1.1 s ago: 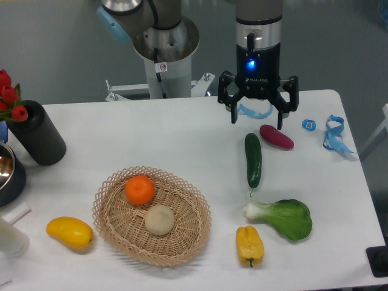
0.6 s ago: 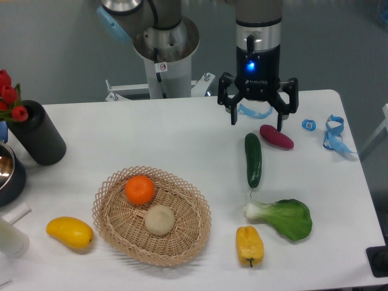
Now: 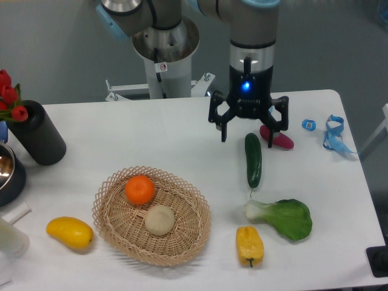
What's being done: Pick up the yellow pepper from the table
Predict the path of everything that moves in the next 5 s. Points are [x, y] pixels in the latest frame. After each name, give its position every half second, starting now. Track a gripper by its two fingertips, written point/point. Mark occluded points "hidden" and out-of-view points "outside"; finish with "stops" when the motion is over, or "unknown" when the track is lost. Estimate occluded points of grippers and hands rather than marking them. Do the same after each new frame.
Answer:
gripper: [268, 144]/[226, 139] [262, 176]/[218, 175] [269, 209]/[228, 210] [277, 223]/[240, 225] [281, 226]/[246, 230] [277, 235]/[242, 236] [269, 242]/[233, 241] [267, 243]/[232, 241] [267, 243]/[232, 242] [262, 246]/[233, 245] [257, 248]/[239, 247]

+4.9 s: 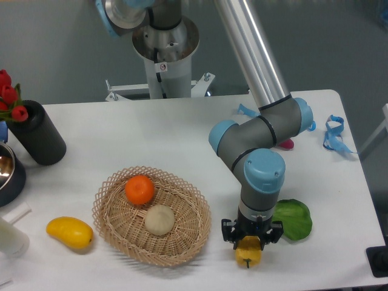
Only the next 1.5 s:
yellow bell pepper: [249, 247] [248, 231] [248, 216] [247, 204]
gripper: [258, 247]/[238, 247] [268, 246]/[251, 245] [265, 219]/[248, 214] [257, 203]/[240, 199]

